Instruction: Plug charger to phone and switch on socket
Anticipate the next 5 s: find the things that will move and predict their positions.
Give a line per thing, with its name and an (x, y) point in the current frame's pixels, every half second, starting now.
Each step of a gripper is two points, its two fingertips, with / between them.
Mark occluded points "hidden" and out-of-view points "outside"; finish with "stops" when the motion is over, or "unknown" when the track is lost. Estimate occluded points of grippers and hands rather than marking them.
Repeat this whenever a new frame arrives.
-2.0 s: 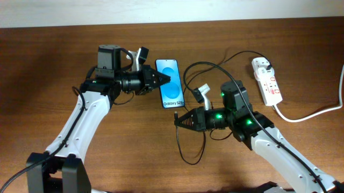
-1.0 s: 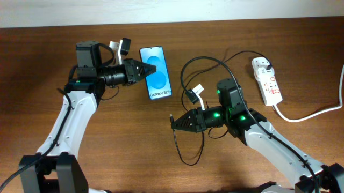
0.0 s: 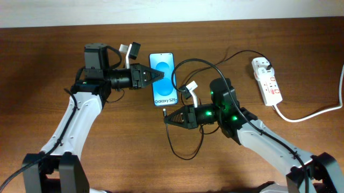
blue-screen Galaxy phone: (163, 79) (163, 79) (164, 79) (165, 79) (167, 80) (170, 81) (170, 81) (164, 75) (151, 84) (150, 99) (156, 104)
robot's left gripper: (163, 74)/(163, 74) (162, 74)/(163, 74) (163, 74)/(163, 74) (165, 74)/(165, 74) (168, 78)/(168, 78) (170, 78)/(171, 78) (171, 77)/(171, 77) (166, 68)/(167, 68) (148, 89)/(148, 89) (155, 99)/(155, 99) (157, 100)/(158, 100)
robot's right gripper: (165, 120)/(165, 120) (168, 116)/(168, 116) (168, 116)/(168, 116) (168, 114)/(168, 114) (169, 115)/(169, 115) (169, 115)/(169, 115) (170, 115)/(170, 115) (170, 106)/(172, 106) (185, 100)/(187, 101) (194, 118)/(199, 120) (201, 129)/(208, 131)

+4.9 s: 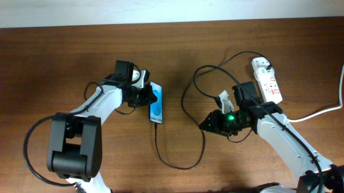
blue-screen Galaxy phone: (156, 103) (157, 107) (158, 110) stops
robot's left gripper: (155, 99)/(156, 99) (153, 107)/(160, 105) (153, 110)/(162, 106) (151, 113)/(161, 109) (148, 113)/(159, 110) (133, 120)/(153, 113) (66, 146)/(100, 136) (46, 183)/(81, 168) (45, 191)/(81, 175) stops
robot's right gripper: (200, 127)/(207, 129) (204, 134)/(211, 137) (208, 136)/(220, 139) (208, 138)/(223, 142) (207, 137)/(223, 142) (208, 138)/(227, 142) (210, 138)/(229, 143) (209, 141)/(232, 146) (220, 111)/(229, 112) (266, 86)/(266, 86) (273, 79)/(273, 79)

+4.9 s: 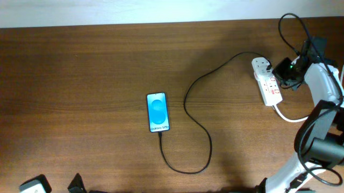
robot's right gripper: (276, 76)/(276, 76) (274, 77)/(274, 77) (274, 80)/(274, 81) (269, 79)/(269, 79) (274, 74)/(274, 75) (272, 77)/(272, 77) (270, 78)/(270, 78) (269, 79)/(269, 79) (274, 77)/(274, 77) (269, 78)/(269, 78) (269, 78)/(269, 78)

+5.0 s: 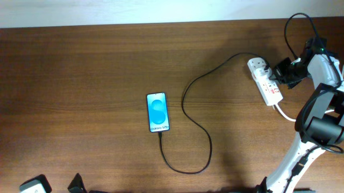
robot's left gripper: (45, 191)/(80, 175) (45, 191)/(80, 175) (45, 191)/(80, 175) (45, 191)/(80, 175) (45, 191)/(80, 175) (45, 191)/(80, 175) (45, 191)/(80, 175) (45, 192)/(80, 175) (45, 192)/(80, 175) (45, 192)/(80, 175) (53, 165)/(86, 152)
robot's right gripper: (269, 78)/(269, 78) (273, 79)/(273, 79) (283, 72)/(283, 72) (272, 74)/(272, 74) (283, 78)/(283, 79) (290, 56)/(295, 58) (246, 112)/(278, 113) (254, 106)/(286, 103) (244, 120)/(270, 123) (246, 114)/(273, 116) (246, 114)/(273, 116)

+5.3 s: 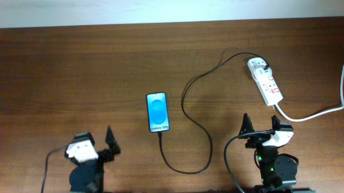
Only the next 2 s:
robot's left gripper: (81, 136)/(109, 129) (94, 121)/(122, 121) stops

